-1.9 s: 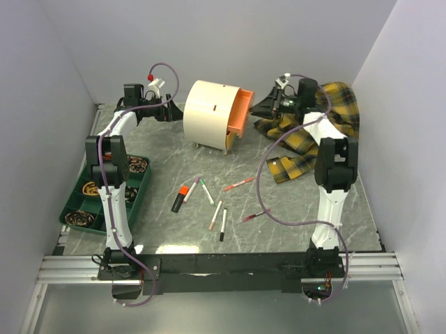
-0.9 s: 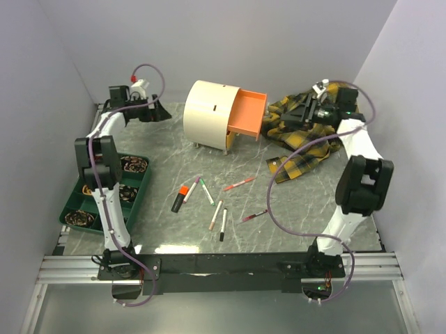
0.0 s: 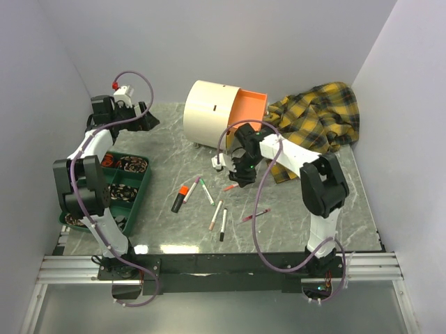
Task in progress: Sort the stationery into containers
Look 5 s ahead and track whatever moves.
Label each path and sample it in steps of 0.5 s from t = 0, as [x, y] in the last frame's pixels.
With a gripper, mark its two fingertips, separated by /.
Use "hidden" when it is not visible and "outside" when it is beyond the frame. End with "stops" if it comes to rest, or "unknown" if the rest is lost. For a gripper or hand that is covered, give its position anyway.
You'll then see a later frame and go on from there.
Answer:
thin orange pen: [239, 184] [239, 184] [241, 187] [245, 135] [247, 100] [246, 98] [254, 114] [258, 121] stops
robot's left gripper: [143, 121]/[159, 121] [143, 119]/[159, 120] [143, 118]/[159, 118] [144, 114]/[160, 116] [147, 113]/[161, 113] [148, 112]/[162, 112] [148, 112]/[162, 112] [146, 111]/[161, 111] [140, 113]/[157, 114] [137, 116]/[155, 118] [136, 118]/[155, 121]
robot's right gripper: [241, 187]/[239, 180] [238, 187]/[236, 182] [236, 189]/[236, 189] [237, 121]/[237, 121] [250, 95]/[250, 95] [243, 91]/[243, 91] [244, 97]/[249, 98] [240, 116]/[245, 111] [253, 193]/[251, 187] [251, 217]/[249, 213] [253, 220]/[250, 216]

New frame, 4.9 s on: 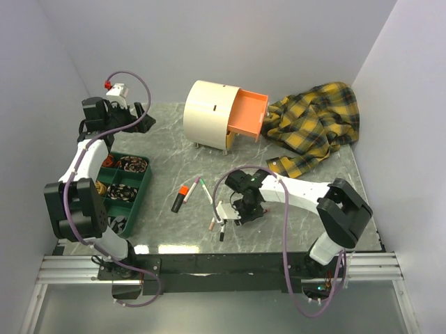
dark red pen: [256, 215] [255, 216] [246, 156] [241, 114] [242, 108] [245, 110] [250, 117] [254, 122] stops
robot's left gripper: [136, 118]/[155, 120] [137, 120]/[155, 122] [135, 118]/[152, 120] [142, 112]/[156, 113] [142, 110]/[157, 111] [144, 110]/[158, 110] [143, 114]/[158, 116] [140, 119]/[157, 121] [140, 126]/[157, 125] stops
robot's right gripper: [252, 220]/[250, 216] [251, 218]/[251, 218] [239, 152]/[239, 152] [235, 116]/[235, 116] [244, 97]/[244, 97] [241, 99]/[246, 98] [235, 142]/[236, 135] [231, 199]/[228, 195] [220, 213]/[215, 209] [226, 219]/[221, 217] [223, 222]/[221, 221]

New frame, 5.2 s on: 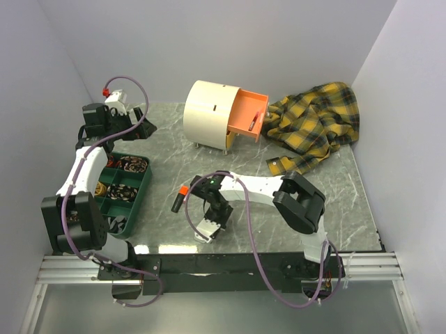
white marker with black cap: hidden [220, 183] [229, 118] [243, 94] [245, 100] [243, 111] stops
robot's left gripper: [137, 128]/[156, 127] [137, 130]/[155, 130] [135, 129]/[154, 129] [134, 129]/[153, 128] [133, 129]/[152, 128] [132, 129]/[151, 128] [133, 131]/[152, 131] [134, 135]/[153, 135] [135, 136]/[153, 136] [134, 137]/[152, 137] [132, 139]/[151, 138]
robot's right gripper: [222, 221]/[222, 221] [222, 184]/[222, 184] [227, 119]/[227, 119] [248, 92]/[248, 92] [247, 98]/[249, 98] [234, 111]/[240, 106] [216, 203]/[213, 198] [215, 216]/[209, 213] [222, 217]/[216, 214] [220, 218]/[215, 215] [216, 216]/[216, 216]

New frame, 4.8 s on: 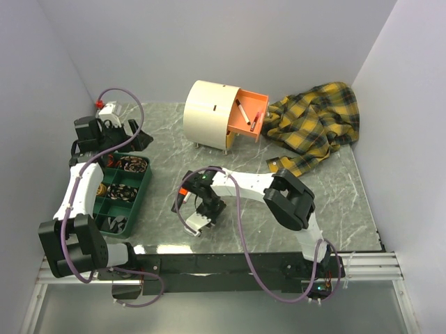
white marker with peach cap: hidden [200, 157] [216, 135] [237, 104] [249, 95] [249, 102] [249, 109] stops
robot's right gripper: [217, 216]/[216, 216] [200, 183]/[200, 183] [220, 106]/[220, 106] [244, 86]/[244, 86] [247, 94]/[253, 93] [226, 109]/[232, 105] [199, 173]/[205, 168] [197, 186]/[203, 182] [199, 192]/[205, 189] [199, 193]/[204, 190] [199, 190]/[208, 184]

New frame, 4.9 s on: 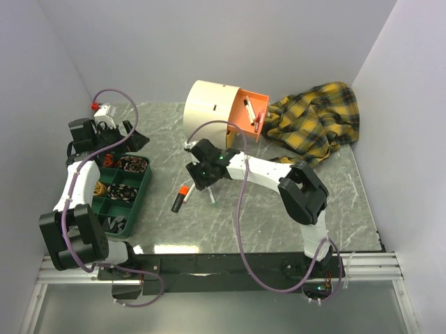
white marker with green cap: [210, 191] [209, 189] [211, 185] [212, 181] [238, 125] [243, 112] [245, 113] hidden [247, 119] stops
robot's left gripper: [131, 140]/[148, 139] [131, 140]/[148, 139] [129, 140]/[146, 139] [126, 139]/[144, 138] [124, 134]/[142, 132] [124, 132]/[141, 131] [125, 132]/[142, 130] [126, 133]/[143, 131] [126, 139]/[144, 140] [128, 146]/[146, 147] [128, 148]/[146, 149]
robot's right gripper: [198, 188]/[205, 183] [204, 190]/[212, 185] [208, 190]/[210, 189] [212, 185]/[212, 185] [235, 123]/[235, 123] [247, 103]/[247, 103] [241, 109]/[248, 109] [210, 141]/[217, 133] [204, 197]/[199, 189] [195, 187]/[189, 181] [200, 191]/[194, 186]

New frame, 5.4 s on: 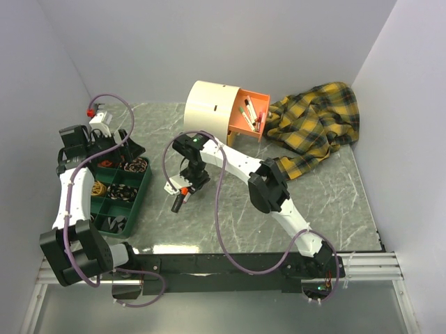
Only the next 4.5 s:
white marker with pink cap: [192, 190] [193, 191] [195, 192] [196, 193] [197, 165] [227, 101] [242, 97] hidden [242, 113] [242, 113]
robot's left gripper: [127, 149]/[144, 149] [127, 149]/[145, 149] [129, 151]/[146, 152] [130, 153]/[147, 154] [129, 147]/[146, 148] [127, 133]/[143, 133] [127, 132]/[144, 132] [127, 133]/[144, 132] [125, 135]/[143, 136] [125, 138]/[142, 137]
robot's right gripper: [200, 189]/[193, 184] [200, 189]/[193, 184] [203, 191]/[196, 188] [201, 191]/[201, 191] [204, 182]/[204, 182] [229, 108]/[229, 108] [244, 102]/[244, 102] [235, 105]/[241, 101] [193, 183]/[189, 174] [180, 203]/[171, 195]

